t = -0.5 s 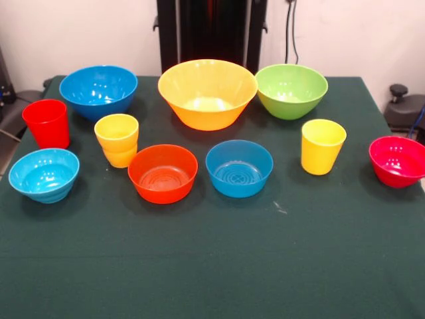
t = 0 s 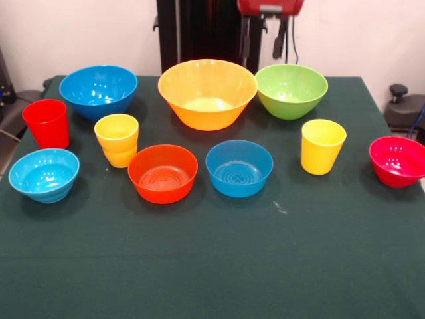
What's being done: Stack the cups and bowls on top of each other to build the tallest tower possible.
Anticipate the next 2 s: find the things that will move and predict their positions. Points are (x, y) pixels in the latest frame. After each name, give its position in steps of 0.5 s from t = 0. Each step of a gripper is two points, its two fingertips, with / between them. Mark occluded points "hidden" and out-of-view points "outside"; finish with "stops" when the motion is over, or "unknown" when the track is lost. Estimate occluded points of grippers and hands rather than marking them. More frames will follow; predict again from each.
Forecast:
gripper: (276, 56)/(252, 55) (271, 86)/(249, 86) (256, 83)/(235, 82) (255, 70)/(232, 69) (261, 71)/(237, 70)

